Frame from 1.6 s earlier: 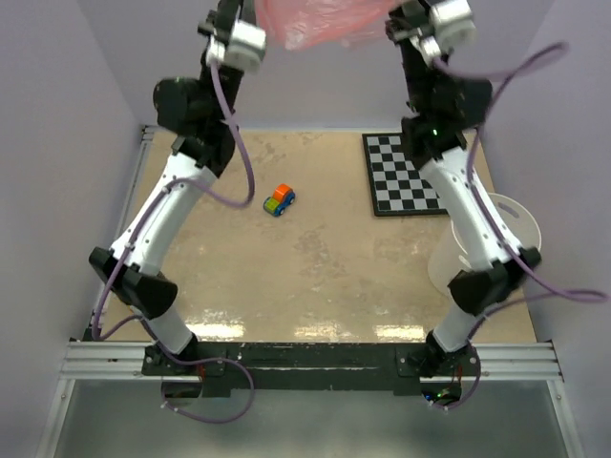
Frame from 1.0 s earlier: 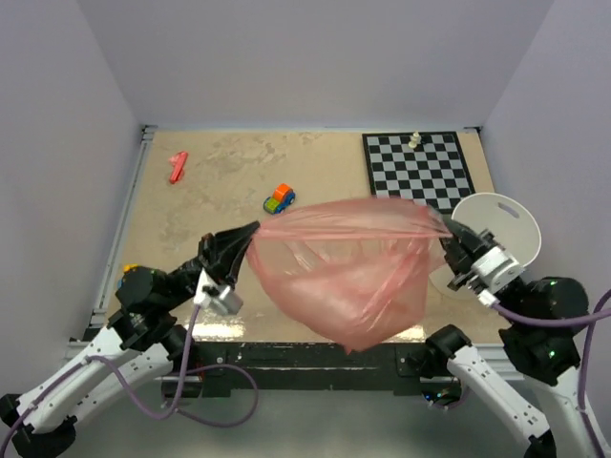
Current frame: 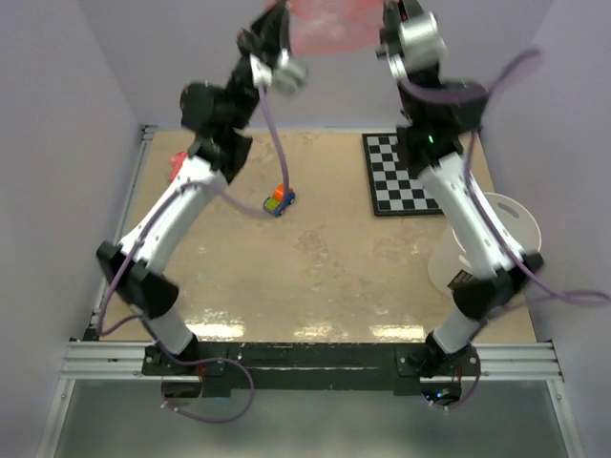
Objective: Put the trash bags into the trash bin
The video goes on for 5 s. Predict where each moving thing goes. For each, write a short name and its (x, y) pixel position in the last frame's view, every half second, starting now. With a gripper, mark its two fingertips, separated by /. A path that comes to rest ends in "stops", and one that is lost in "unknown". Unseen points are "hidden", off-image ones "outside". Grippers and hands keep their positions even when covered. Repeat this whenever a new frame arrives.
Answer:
red translucent trash bag: (334, 13) (328, 117) (322, 220) (285, 166) (279, 90) (282, 78) (271, 84) (257, 65) (275, 58) (293, 61) (299, 80)
white plastic trash bin: (484, 244) (484, 244) (484, 244) (484, 244) (484, 244) (485, 237) (451, 219) (342, 201) (300, 202) (292, 206) (292, 206)
robot's left gripper: outside (263, 264)/(263, 264) (260, 221)/(260, 221) (244, 90)/(244, 90) (232, 9)/(232, 9) (231, 20)/(231, 20) (221, 12)/(221, 12) outside outside outside outside
robot's right gripper: outside (374, 247)/(374, 247) (365, 195)/(370, 189) (384, 77)/(385, 77) (398, 145)/(431, 129) (433, 225)/(463, 211) (424, 226)/(424, 226) (331, 221)/(331, 221) (312, 243)/(309, 223) (355, 115)/(391, 60) (393, 37)/(447, 9)

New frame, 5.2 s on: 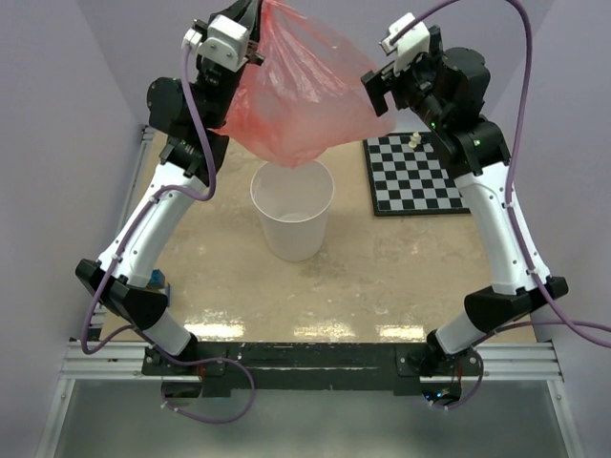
red translucent trash bag: (301, 94) (305, 94) (320, 123) (319, 141) (313, 155) (326, 155) (317, 162) (301, 167) (288, 161) (285, 159) (298, 163)
robot's left gripper: outside outside (270, 29)/(270, 29) (240, 52)/(240, 52) (243, 74)/(243, 74) (243, 73)/(243, 73) (240, 77)/(240, 77) (242, 86)/(242, 86) (223, 82)/(223, 82) (238, 90)/(238, 90) (266, 94)/(266, 94)
robot's right gripper: (371, 81)/(410, 52) (373, 103)/(393, 86) (377, 104)/(377, 104) (368, 105)/(368, 105) (359, 110)/(359, 110) (369, 110)/(369, 110) (368, 115)/(368, 115) (325, 117)/(325, 117) (283, 110)/(283, 110) (302, 125)/(302, 125) (321, 130)/(321, 130)

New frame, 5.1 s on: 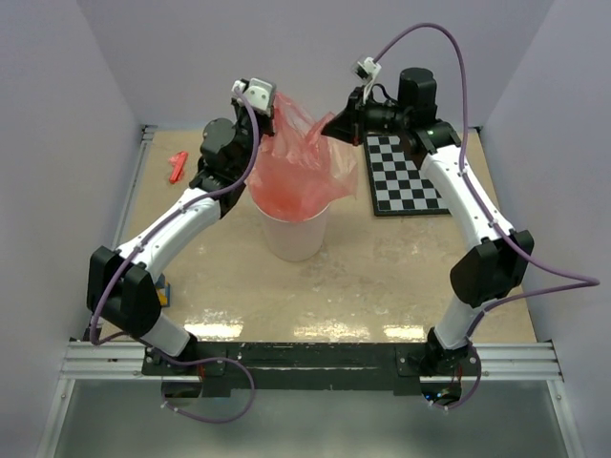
red translucent trash bag: (301, 164) (305, 169) (296, 177) (293, 187) (294, 187) (295, 188) (295, 189) (295, 191) (291, 202) (289, 204) (290, 207)
robot's left gripper: (275, 90)/(275, 90) (256, 113)/(256, 113) (239, 132)/(239, 132) (241, 193)/(241, 193) (222, 198)/(237, 223) (249, 167)/(257, 199) (281, 180)/(282, 199) (277, 204)/(277, 204) (273, 248)/(273, 248) (255, 241)/(257, 252) (228, 191)/(228, 191)
robot's right gripper: (322, 130)/(322, 130) (332, 132)/(332, 132) (326, 144)/(326, 144) (332, 181)/(332, 181) (364, 166)/(372, 162) (352, 178)/(354, 145) (334, 193)/(331, 177) (332, 204)/(332, 204) (332, 241)/(332, 241) (355, 238)/(356, 220) (283, 179)/(283, 179)

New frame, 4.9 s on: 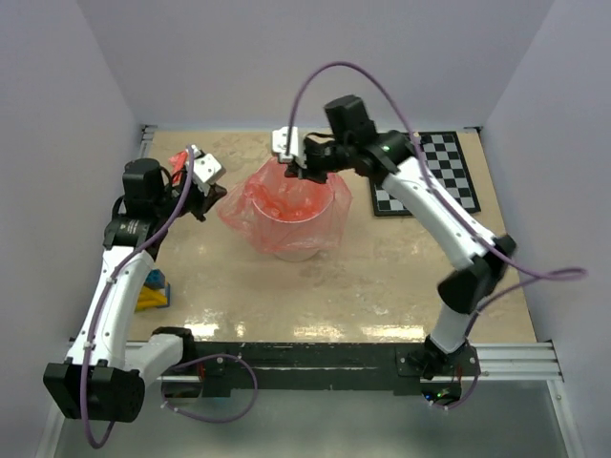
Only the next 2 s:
red translucent trash bag: (289, 206) (296, 212) (301, 218) stops
white plastic trash bin: (292, 206) (297, 212) (304, 218) stops
robot's left gripper: (226, 191)/(226, 191) (257, 212)/(257, 212) (264, 204)/(264, 204) (263, 200)/(263, 200) (263, 197)/(263, 197)
robot's right gripper: (286, 175)/(286, 175) (289, 229)/(289, 229) (286, 225)/(286, 224) (300, 217)/(299, 213) (301, 228)/(301, 226)

